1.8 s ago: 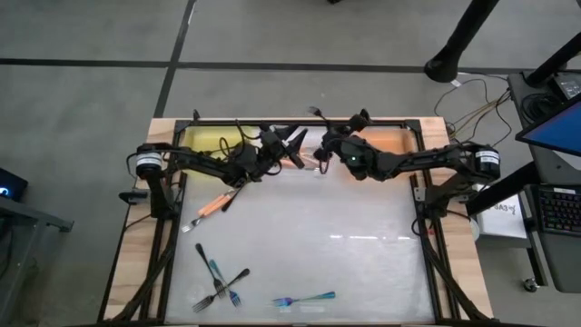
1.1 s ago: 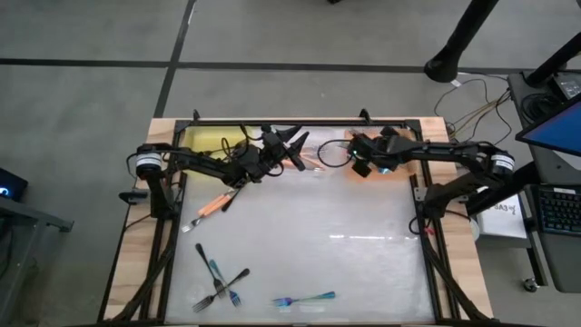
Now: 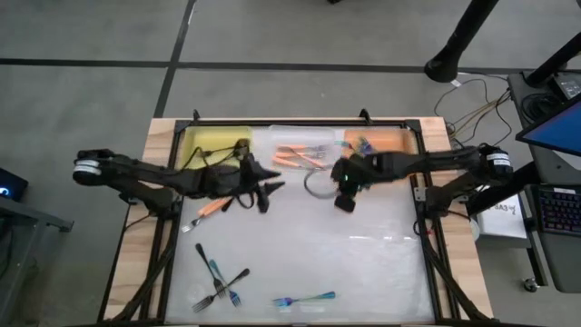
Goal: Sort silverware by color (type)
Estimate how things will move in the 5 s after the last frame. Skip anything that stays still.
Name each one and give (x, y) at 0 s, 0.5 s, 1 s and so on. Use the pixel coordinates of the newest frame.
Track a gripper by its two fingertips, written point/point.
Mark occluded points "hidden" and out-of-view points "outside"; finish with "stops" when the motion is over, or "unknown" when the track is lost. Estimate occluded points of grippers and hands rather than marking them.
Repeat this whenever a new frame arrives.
iridescent fork: (304, 298) (304, 298) (304, 298) (303, 299) (302, 298) (300, 292) (300, 290) (304, 279) (322, 230) (353, 158) (357, 156)
robot's left gripper: (281, 175)/(284, 182) (275, 205)/(277, 213) (273, 230)/(273, 239) (267, 247)/(265, 256) (266, 250)/(264, 259) (266, 250)/(264, 259) (266, 250)/(264, 259) (265, 250)/(263, 259) (265, 249)/(264, 258) (268, 231)/(268, 240) (268, 217)/(270, 227)
robot's right gripper: (338, 187)/(339, 185) (317, 255)/(317, 251) (314, 299)/(313, 295) (312, 308)/(311, 302) (308, 303)/(306, 297) (303, 292)/(302, 287) (305, 287)/(305, 287) (307, 278)/(307, 278) (325, 236)/(325, 236) (352, 170)/(352, 170) (375, 152)/(375, 152)

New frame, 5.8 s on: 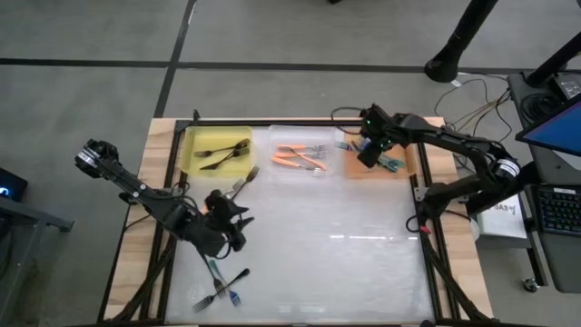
orange-handled fork: (207, 213) (207, 213) (207, 213) (208, 213) (211, 215) (212, 215) (212, 215) (234, 195) (257, 174) (280, 155) (293, 149)
robot's left gripper: (249, 210)/(253, 217) (217, 206)/(222, 211) (210, 197)/(216, 202) (214, 198)/(220, 203) (215, 199)/(220, 204) (218, 202)/(224, 208) (221, 206)/(222, 207) (226, 205)/(227, 206) (258, 180)/(259, 181) (289, 144)/(290, 145) (308, 133)/(309, 135)
robot's right gripper: (369, 150)/(372, 145) (350, 143)/(354, 138) (344, 152)/(347, 147) (344, 153)/(346, 148) (344, 153)/(347, 148) (344, 153)/(346, 148) (344, 153)/(346, 148) (344, 153)/(346, 148) (340, 150)/(342, 144) (335, 144)/(337, 139) (337, 142)/(340, 136)

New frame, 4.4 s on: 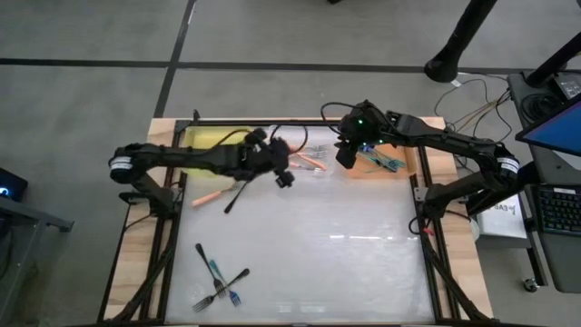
orange-handled fork: (275, 158) (292, 150) (298, 150) (301, 153) stops
black fork: (241, 189) (241, 189) (241, 189) (241, 189) (241, 189) (241, 189) (241, 189) (242, 189) (248, 190) (254, 172) (235, 146)
robot's left gripper: (284, 150)/(285, 151) (306, 134)/(307, 135) (309, 138)/(310, 142) (293, 155)/(294, 161) (245, 190)/(247, 195) (237, 193)/(241, 196) (239, 191)/(242, 195) (241, 193)/(243, 195) (247, 197)/(247, 197) (265, 180)/(265, 180) (232, 144)/(232, 144)

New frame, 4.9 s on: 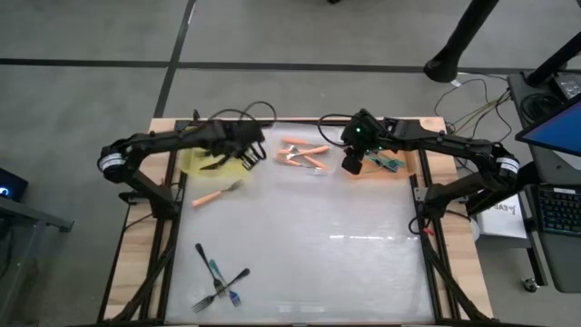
orange-handled fork: (219, 193) (219, 193) (219, 193) (219, 193) (219, 193) (219, 193) (220, 193) (233, 185) (262, 154) (287, 142) (295, 143)
black fork: (238, 145) (224, 149) stops
robot's left gripper: (240, 145)/(240, 145) (223, 147)/(223, 148) (224, 150)/(227, 154) (236, 165)/(238, 169) (218, 192)/(221, 196) (210, 192)/(214, 196) (215, 194)/(218, 197) (231, 191)/(231, 192) (263, 158)/(264, 159) (285, 140)/(285, 141) (293, 141)/(293, 142)

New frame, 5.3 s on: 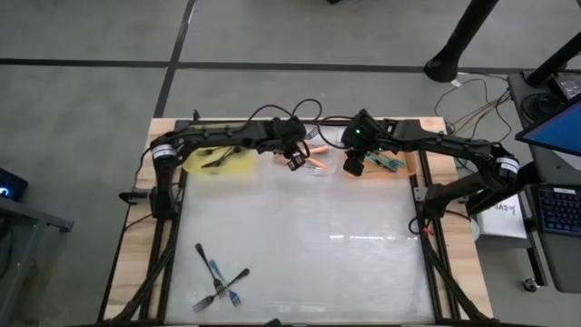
orange-handled fork: (297, 144) (298, 149) (298, 162) (298, 167) stops
robot's left gripper: (293, 144)/(294, 145) (294, 149)/(296, 152) (292, 148)/(296, 155) (289, 160)/(292, 168) (252, 213)/(254, 222) (217, 241)/(221, 249) (200, 256)/(208, 259) (202, 265)/(211, 264) (203, 273)/(212, 272) (205, 275)/(211, 275) (208, 275)/(209, 275)

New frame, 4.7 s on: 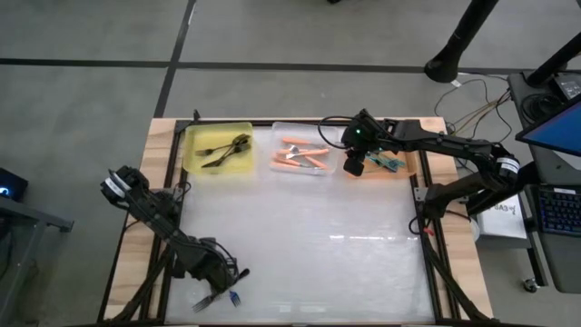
black fork: (211, 271) (207, 269) (212, 218) (217, 167) (215, 141) (215, 144) (215, 145) (214, 147) hidden (214, 147) (214, 147)
robot's left gripper: (206, 275)/(211, 275) (206, 274)/(206, 274) (221, 236)/(221, 236) (225, 162)/(225, 162) (207, 138)/(207, 138) (215, 148)/(215, 148) (214, 143)/(215, 145) (222, 143)/(225, 146) (260, 172)/(262, 175) (252, 236)/(254, 240) (238, 268)/(240, 272)

